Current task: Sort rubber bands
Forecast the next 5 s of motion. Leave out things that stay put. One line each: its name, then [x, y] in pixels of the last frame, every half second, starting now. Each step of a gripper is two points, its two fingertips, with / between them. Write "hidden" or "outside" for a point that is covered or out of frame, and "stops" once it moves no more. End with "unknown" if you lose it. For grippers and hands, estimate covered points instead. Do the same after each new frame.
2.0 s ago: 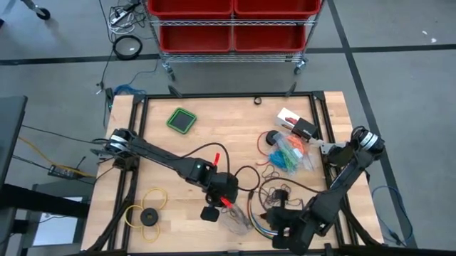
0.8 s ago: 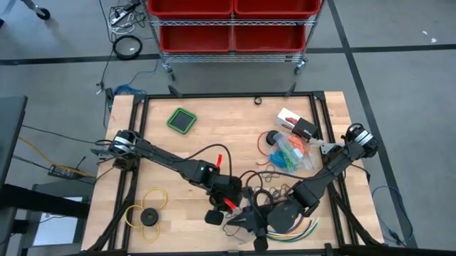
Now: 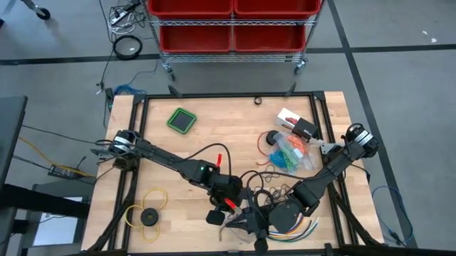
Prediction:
clear plastic bag of dark rubber bands: [240, 226] [240, 228] [233, 233] [228, 238] [228, 241] [228, 243] [228, 243] [228, 244] [229, 243] [231, 240] [231, 234]
dark rubber band: [222, 232] [228, 232] [226, 233] [226, 235] [228, 239] [229, 241] [228, 242] [228, 244] hidden hidden hidden
robot's left gripper: [234, 212]/[234, 212] [233, 213]/[233, 213] [227, 220]/[227, 220] [220, 224]/[220, 224] [216, 231]/[215, 231] [218, 235]/[218, 235] [222, 234]/[221, 234] [223, 235]/[223, 235] [223, 235]/[223, 235] [224, 233]/[223, 234] [230, 223]/[230, 223]
robot's right gripper: [226, 225]/[226, 225] [228, 223]/[228, 223] [237, 224]/[237, 224] [234, 231]/[234, 231] [236, 235]/[236, 235] [236, 238]/[236, 238] [233, 242]/[231, 239] [231, 250]/[228, 244] [228, 251]/[224, 244] outside/[238, 253] outside/[240, 251]

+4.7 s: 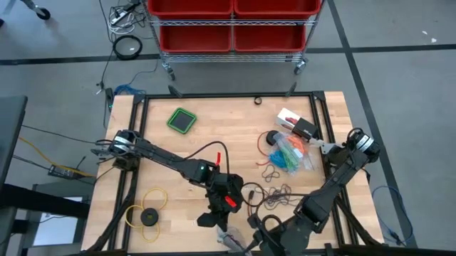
clear plastic bag of dark rubber bands: [232, 240] [230, 229] [228, 226] [227, 228] [231, 229] [237, 226] [236, 221] [242, 222] [239, 225] [235, 227] [231, 230]
robot's left gripper: [225, 231]/[225, 231] [232, 220]/[231, 221] [231, 220]/[231, 220] [233, 223]/[233, 223] [234, 224]/[234, 225] [234, 222]/[233, 223] [233, 218]/[233, 218] [237, 219]/[237, 219] [235, 223]/[235, 223] [233, 226]/[233, 226] [234, 226]/[233, 226]
robot's right gripper: outside/[243, 255] [242, 247]/[239, 241] [251, 231]/[248, 225] [248, 219]/[247, 215] [244, 218]/[244, 218] [244, 221]/[244, 221] [242, 221]/[242, 221] [260, 244]/[258, 239] [264, 240]/[261, 234] [259, 225]/[257, 219] [257, 226]/[255, 220]

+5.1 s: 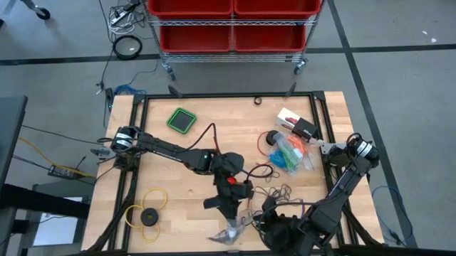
clear plastic bag of dark rubber bands: [231, 230] [231, 232] [229, 233] [237, 228] [238, 222] [237, 222] [236, 227] [231, 208] [221, 173] [227, 171] [233, 170]
robot's left gripper: [234, 227]/[234, 227] [235, 228]/[235, 228] [235, 228]/[235, 228] [233, 223]/[233, 223] [232, 217]/[231, 218] [232, 220]/[232, 220] [230, 228]/[230, 228] [235, 206]/[235, 207] [228, 174]/[228, 174] [229, 176]/[229, 177] [233, 173]/[233, 173]
robot's right gripper: [257, 225]/[254, 219] [253, 216]/[252, 212] [251, 216]/[251, 216] [252, 228]/[252, 228] [246, 220]/[246, 220] [249, 222]/[249, 222] [250, 221]/[250, 220] [252, 219]/[252, 215] [268, 210]/[268, 207] [259, 208]/[259, 205] [251, 192]/[252, 189]

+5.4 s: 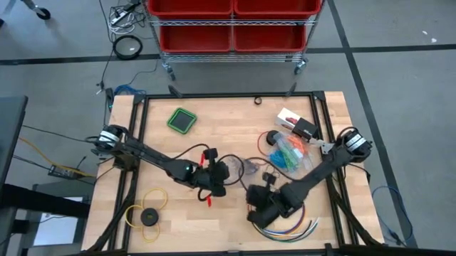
clear plastic bag of dark rubber bands: [238, 169] [240, 168] [241, 169] [242, 171] [242, 171] [242, 171] [243, 172] [243, 172] [244, 176] [246, 184] [246, 191]
dark rubber band: [270, 173] [270, 173] [270, 173] [270, 173] [270, 173] [270, 173] [251, 195] [236, 195] [239, 188] [242, 196] [245, 203]
robot's left gripper: [228, 168]/[228, 168] [228, 166]/[228, 166] [229, 167]/[229, 167] [230, 167]/[230, 168] [231, 168]/[231, 169] [231, 169]/[231, 170] [232, 169]/[232, 170] [232, 170]/[232, 171] [234, 180]/[234, 181] [237, 189]/[237, 189] [240, 189]/[240, 190]
robot's right gripper: [248, 195]/[248, 194] [273, 194]/[275, 190] [279, 174]/[282, 172] [270, 188]/[271, 185] [268, 183]/[270, 180] [268, 181]/[268, 181] [253, 194]/[253, 194] [238, 195]/[238, 195] [239, 188]/[239, 188] [243, 198]/[243, 198] [245, 205]/[245, 205]

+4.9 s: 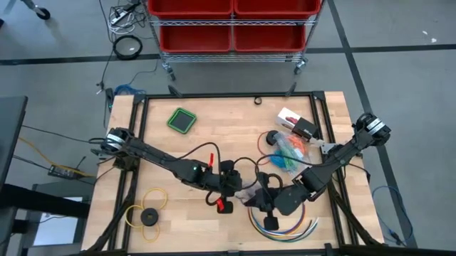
clear plastic bag of dark rubber bands: [247, 191] [244, 195] [244, 195] [241, 192] [238, 189] [237, 187] [236, 193] [235, 199] [235, 200] [234, 203] [236, 205]
dark rubber band: hidden hidden [263, 193] [263, 193] [263, 193] [263, 193] [251, 203] [235, 214] [220, 218] [222, 217] [235, 213]
robot's left gripper: [240, 189]/[240, 189] [236, 192]/[236, 192] [231, 181]/[231, 182] [230, 169]/[230, 170] [232, 181]/[232, 181] [232, 181]/[232, 182] [232, 182]/[232, 183] [234, 190]/[234, 190] [238, 195]/[238, 196] [237, 197]/[237, 198] [239, 199]/[239, 199]
robot's right gripper: [245, 205]/[245, 205] [248, 206]/[248, 202] [267, 205]/[268, 201] [268, 200]/[269, 197] [265, 194]/[265, 191] [264, 194]/[265, 191] [259, 197]/[259, 197] [236, 214]/[236, 214] [226, 216]/[226, 216] [226, 211]/[226, 211] [238, 202]/[238, 202]

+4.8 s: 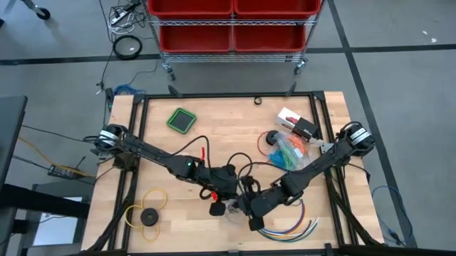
dark rubber band: [232, 215] [238, 208] [239, 208] [239, 208] [240, 208] hidden hidden hidden hidden hidden hidden
dark rubber band: [294, 202] [294, 202] hidden hidden hidden hidden hidden hidden hidden [244, 215] [241, 224]
robot's right gripper: [234, 206]/[234, 206] [242, 199]/[242, 199] [241, 201]/[241, 197] [244, 206]/[244, 196] [256, 204]/[257, 196] [278, 203]/[280, 197] [291, 205]/[293, 200] [289, 208]/[289, 208] [267, 221]/[267, 221] [248, 218]/[248, 218] [248, 215]/[248, 215]

